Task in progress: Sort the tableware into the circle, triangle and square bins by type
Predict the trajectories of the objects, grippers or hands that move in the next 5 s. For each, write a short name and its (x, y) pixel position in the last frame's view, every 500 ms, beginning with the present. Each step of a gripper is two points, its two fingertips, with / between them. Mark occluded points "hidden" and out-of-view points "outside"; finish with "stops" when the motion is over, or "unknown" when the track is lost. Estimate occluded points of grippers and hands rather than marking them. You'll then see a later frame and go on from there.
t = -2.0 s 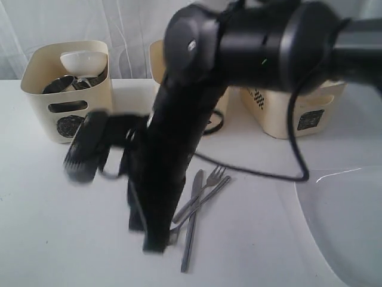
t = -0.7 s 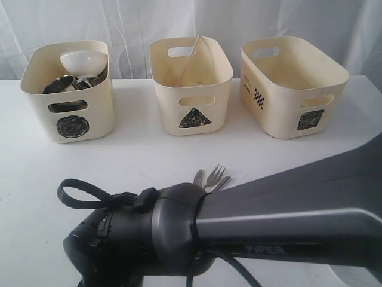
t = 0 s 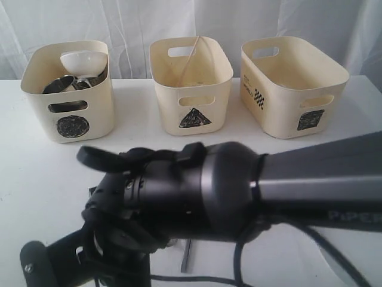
wooden chopstick: hidden (79, 130) (163, 26) (191, 64) (172, 89) stops
robot's right gripper: (111, 272)/(110, 268) (109, 153)/(111, 150) (154, 12)/(157, 13) (190, 35)/(196, 36) (180, 52)/(194, 54) (203, 209)/(203, 209) (194, 217)/(204, 213) (182, 202)/(201, 202) (194, 192)/(211, 197) (192, 196)/(208, 203) (197, 195)/(198, 196)

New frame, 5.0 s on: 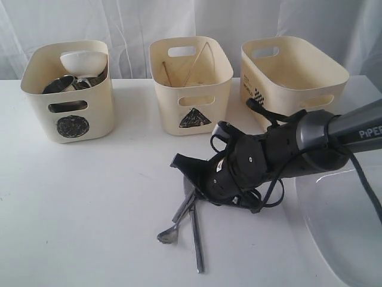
metal spoon: (187, 210) (187, 211) (187, 211) (186, 210) (193, 215) (206, 214) (204, 174) (191, 87) (187, 51) (187, 69) hidden
metal table knife: (194, 220) (194, 220) (194, 220) (194, 220) (196, 222) (207, 219) (218, 215) (224, 211) stops
robot's right gripper: (197, 195)/(198, 196) (194, 180)/(194, 180) (188, 185)/(204, 188) (176, 194)/(199, 197) (195, 223)/(201, 224) (205, 213)/(211, 214) (218, 202)/(221, 201) (180, 83)/(183, 84) (200, 22)/(202, 23) (189, 32)/(206, 35) (223, 85)/(223, 85)

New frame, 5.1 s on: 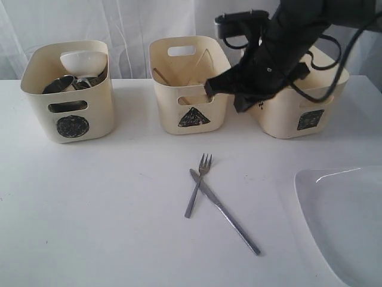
metal fork: (198, 185) (198, 185) (198, 185) (198, 185) (198, 185) (195, 183) (188, 181) (185, 134) (189, 72) (201, 34) hidden
robot's right gripper: (233, 105)/(233, 105) (226, 212)/(226, 211) (164, 157)/(190, 155) (163, 182)/(185, 184) (185, 183)/(206, 183) (185, 184)/(195, 184) (179, 185)/(183, 185) (175, 167)/(178, 166) (191, 51)/(195, 52) (198, 22)/(201, 23) (183, 46)/(195, 45)

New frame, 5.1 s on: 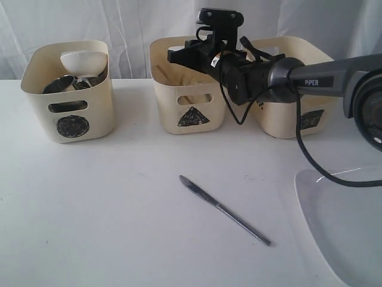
metal table knife: (224, 209) (224, 209) (224, 209) (224, 209) (224, 209) (224, 209) (224, 209) (224, 209) (224, 208) (225, 210) (231, 217)
robot's right gripper: (183, 45)/(195, 45) (188, 36)/(201, 36) (227, 138)/(231, 136) (245, 221)/(248, 220) (243, 204)/(246, 202) (238, 198)/(248, 188) (218, 197)/(234, 181) (219, 220)/(231, 205) (224, 218)/(229, 211) (227, 219)/(231, 215) (230, 225)/(235, 221)

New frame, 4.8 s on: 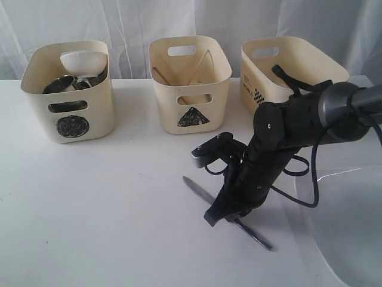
wooden chopstick: (177, 93) (177, 93) (177, 93) (177, 93) (177, 93) (177, 94) (181, 96) (186, 99) stops
metal table knife: (227, 212) (238, 224) (225, 195) (216, 134) (213, 31) (199, 43) (192, 96) stops
robot's right gripper: (228, 222)/(232, 219) (235, 226)/(239, 222) (230, 219)/(234, 216) (201, 121)/(206, 119) (206, 30)/(211, 29) (196, 40)/(200, 40) (197, 45)/(203, 45) (303, 4)/(303, 4) outside outside outside

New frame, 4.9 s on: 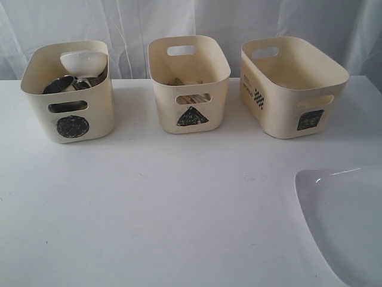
white square plate: (369, 230) (369, 230) (364, 231) (344, 237) (336, 238) (301, 234) (291, 234) (278, 228) (263, 212) (246, 180) (236, 96)
robot's right gripper: outside (381, 175)/outside (375, 187)/outside (345, 187)/(358, 180) (328, 190)/(336, 184) (317, 187)/(320, 186) (316, 196)/(320, 193) (324, 203)/(328, 204) (300, 182)/(302, 183) (291, 139)/(292, 139) (305, 54)/(306, 55)

